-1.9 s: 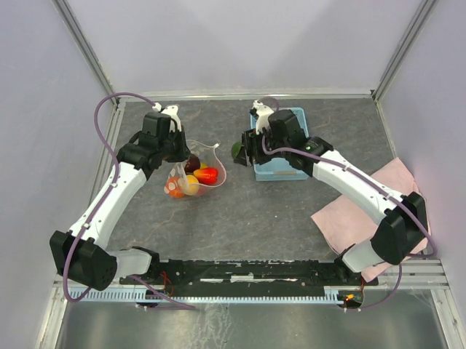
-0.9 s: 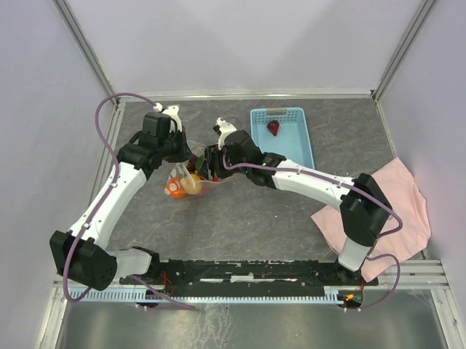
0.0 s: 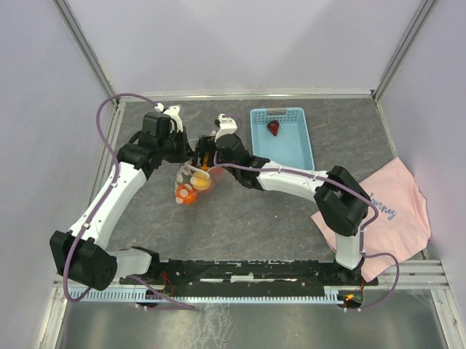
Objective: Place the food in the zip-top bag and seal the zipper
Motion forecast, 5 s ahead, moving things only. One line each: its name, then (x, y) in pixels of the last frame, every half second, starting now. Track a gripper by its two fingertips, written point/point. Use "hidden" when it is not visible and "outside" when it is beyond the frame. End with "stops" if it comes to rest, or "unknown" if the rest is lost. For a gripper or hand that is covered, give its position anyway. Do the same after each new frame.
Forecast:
dark red strawberry: (273, 128) (273, 128) (273, 128) hidden (273, 128) (273, 128) (274, 130) (279, 134) (283, 141) (285, 145) hidden
robot's right gripper: (194, 154)/(212, 151) (197, 150)/(217, 144) (214, 161)/(233, 148) (250, 145)/(272, 134) (271, 138)/(292, 136) (268, 124)/(286, 126) (268, 125)/(282, 128) (272, 129)/(282, 131) (277, 133)/(287, 135) (270, 143)/(281, 143) (239, 156)/(249, 154)

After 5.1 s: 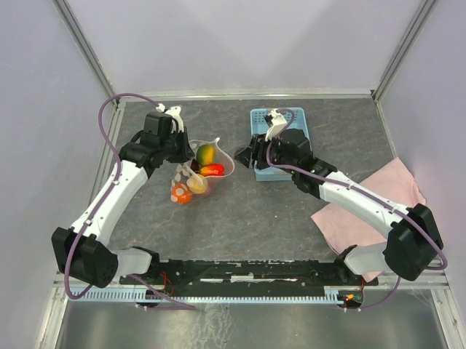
polka-dot zip-top bag: (201, 169) (201, 169) (201, 169) (201, 169) (201, 169) (205, 168) (215, 166) (222, 177) (223, 181) (227, 176) (230, 173)
green-yellow mango: (206, 155) (206, 155) (206, 156) (207, 156) (207, 156) (211, 155) (221, 150) (220, 163) (223, 165) (226, 160) (226, 157)
dark red strawberry: hidden hidden (199, 164) (197, 165) (197, 165) (200, 164) (209, 160) (214, 174) (216, 176) (219, 173) (221, 170)
red-orange pepper: (212, 170) (212, 171) (213, 172) (213, 172) (213, 173) (216, 171) (223, 164) (230, 172) (233, 176) (237, 170) (239, 166)
yellow round fruit: (197, 184) (197, 184) (197, 185) (197, 185) (197, 185) (202, 184) (216, 182) (224, 191) (224, 193) (229, 189) (233, 186)
orange round fruit: (181, 193) (181, 193) (181, 193) (180, 193) (180, 193) (188, 193) (212, 195) (211, 209) (210, 209) (223, 204) (229, 200)
robot's left gripper: (194, 154)/(194, 154) (195, 154)/(195, 154) (196, 154)/(196, 154) (196, 154)/(196, 154) (196, 154)/(196, 154) (196, 154)/(196, 154) (201, 156)/(201, 156) (212, 170)/(212, 170) (213, 168)/(213, 168) (211, 167)/(214, 167) (193, 146)/(204, 145)
robot's right gripper: (235, 157)/(245, 154) (201, 164)/(210, 159) (192, 162)/(204, 158) (200, 164)/(215, 156) (220, 157)/(236, 148) (227, 166)/(233, 163) (225, 143)/(225, 143) (235, 152)/(239, 150) (246, 165)/(250, 162) (246, 153)/(246, 153) (242, 148)/(242, 148)

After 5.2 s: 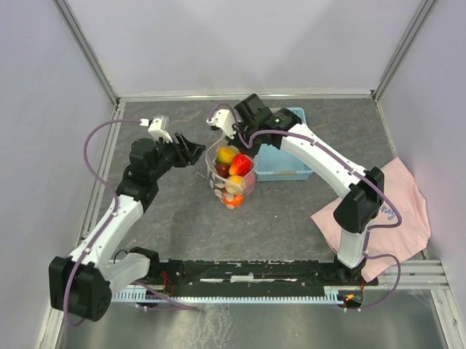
green-yellow mango: (226, 156) (220, 162) (213, 168) (212, 168) (209, 171) (208, 171) (208, 171) (208, 172) (208, 173) stops
dark red strawberry: (222, 169) (219, 175) (216, 182) (216, 183) (220, 183) (220, 183) (220, 183) (222, 183) (223, 183) (225, 183) (227, 183)
red-orange pepper: (240, 164) (233, 166) (226, 166) stops
yellow round fruit: (235, 185) (233, 187) (232, 189) (232, 190) (237, 189) (237, 189) (236, 188) (238, 185) (240, 183) (241, 180) (243, 178)
orange round fruit: (232, 198) (233, 199) (235, 199) (236, 200) (238, 199) (238, 200) (238, 199) (238, 196) (239, 194) (240, 191) (241, 189)
robot's left gripper: (194, 146)/(205, 146) (204, 145)/(212, 148) (205, 151)/(213, 157) (207, 153)/(209, 155) (206, 151)/(206, 151) (203, 151)/(203, 151) (195, 149)/(201, 153) (200, 153)/(205, 160) (207, 156)/(207, 156) stops
robot's right gripper: (241, 152)/(241, 152) (231, 147)/(231, 147) (224, 153)/(224, 153) (222, 156)/(222, 156) (223, 155)/(224, 153) (235, 157)/(235, 157) (234, 159)/(234, 159) (230, 157)/(230, 157) (227, 156)/(227, 156) (244, 164)/(249, 154) (268, 157)/(268, 157)

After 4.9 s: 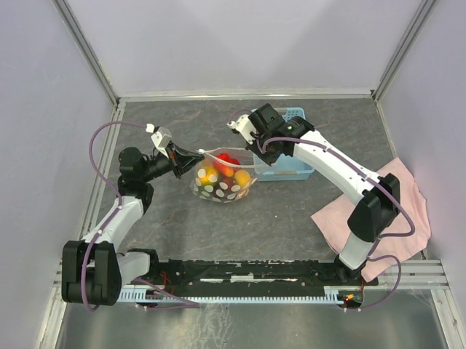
polka-dot zip-top bag: (226, 175) (232, 175) (237, 175) (236, 173) (235, 174) (232, 177) stops
green-yellow mango: (208, 175) (213, 177) (218, 179) (217, 177) (215, 179) (215, 183) stops
dark red strawberry: (226, 183) (232, 184) (237, 185) (236, 184) (234, 186) stops
red-orange pepper: (223, 164) (228, 166) (233, 167) (232, 166) (231, 168) (229, 170) stops
yellow round fruit: (242, 178) (248, 179) stops
orange round fruit: (240, 189) (247, 188) (253, 187) (253, 187) (252, 188) stops
robot's left gripper: (204, 156)/(204, 156) (205, 161)/(206, 162) (208, 161)/(212, 168) (216, 161)/(216, 162) (215, 164)/(215, 164) (214, 167)/(214, 167) stops
robot's right gripper: (266, 159)/(266, 159) (273, 156)/(273, 156) (273, 157)/(273, 157) (272, 158)/(272, 158) (266, 159)/(268, 156) (248, 166)/(253, 155) (212, 174)/(213, 162) (202, 168)/(203, 164) (204, 167)/(204, 161) (207, 169)/(208, 161) (207, 167)/(208, 160)

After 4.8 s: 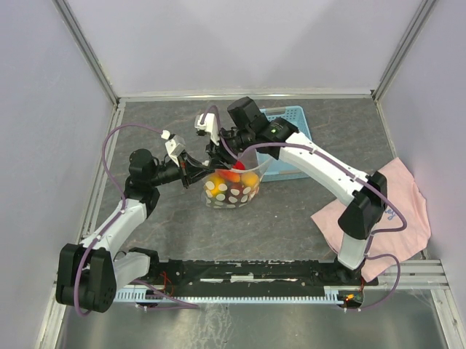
polka-dot zip-top bag: (234, 180) (234, 180) (234, 180) (235, 181) (235, 180) (230, 178) (214, 175) (197, 177) (183, 183) (190, 179) (195, 175)
green-yellow mango: (215, 185) (215, 185) (215, 185) (215, 185) (214, 182) (207, 178) (193, 174) (177, 173) (164, 177) (170, 174) (175, 171)
dark red strawberry: (234, 188) (234, 188) (234, 188) (235, 188) (234, 187) (228, 184) (212, 181) (194, 182) (180, 188) (187, 182) (191, 179)
red-orange pepper: (229, 174) (229, 174) (229, 174) (230, 173) (234, 172) (228, 169) (212, 166) (195, 168) (184, 174) (192, 168) (197, 164)
yellow round fruit: (250, 180) (250, 180) (250, 180) (251, 179) (253, 180) (245, 184) (230, 181) (213, 183) (197, 193) (203, 189) (214, 184)
orange round fruit: (250, 188) (250, 188) (250, 188) (250, 188) (251, 190) (246, 195) (233, 193) (216, 195) (198, 206) stops
robot's left gripper: (215, 170)/(215, 170) (215, 170)/(215, 170) (215, 170)/(215, 170) (215, 169)/(215, 169) (211, 163)/(211, 163) (201, 154)/(201, 154) (184, 149)/(184, 149) (168, 151)/(168, 151) (154, 152)/(154, 152) (166, 153)/(172, 150) (152, 148)/(165, 144)
robot's right gripper: (208, 168)/(209, 159) (206, 168)/(207, 162) (207, 165)/(207, 165) (221, 163)/(221, 162) (235, 162)/(235, 161) (240, 162)/(240, 162) (244, 165)/(245, 165) (236, 175)/(236, 174) (219, 188)/(220, 187) (230, 181)/(232, 179) (261, 163)/(281, 155)

